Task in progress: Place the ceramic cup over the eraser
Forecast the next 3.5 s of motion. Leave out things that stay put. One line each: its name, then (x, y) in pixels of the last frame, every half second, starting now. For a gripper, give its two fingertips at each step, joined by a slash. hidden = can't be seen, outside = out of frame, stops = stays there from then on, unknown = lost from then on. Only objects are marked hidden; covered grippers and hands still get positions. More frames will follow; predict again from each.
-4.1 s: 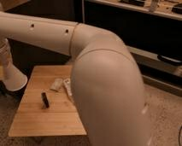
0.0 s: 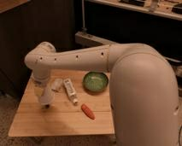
white ceramic cup: (46, 96) (46, 97) (46, 97) (45, 94) (45, 93) (46, 96) (48, 99) (49, 100)
robot's right gripper: (40, 88)/(40, 87) (38, 92)/(41, 85) (37, 97)/(43, 82) (32, 90)/(35, 82) (37, 88)/(37, 85) (33, 94)/(38, 80) (31, 97)/(37, 78) (31, 98)/(37, 79)

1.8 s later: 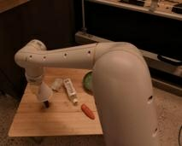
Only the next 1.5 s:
white ceramic cup: (44, 92) (46, 95) (47, 98) (49, 100)
robot's right gripper: (35, 87)/(36, 85) (33, 91)/(36, 82) (32, 97)/(39, 78) (32, 98)/(39, 79)

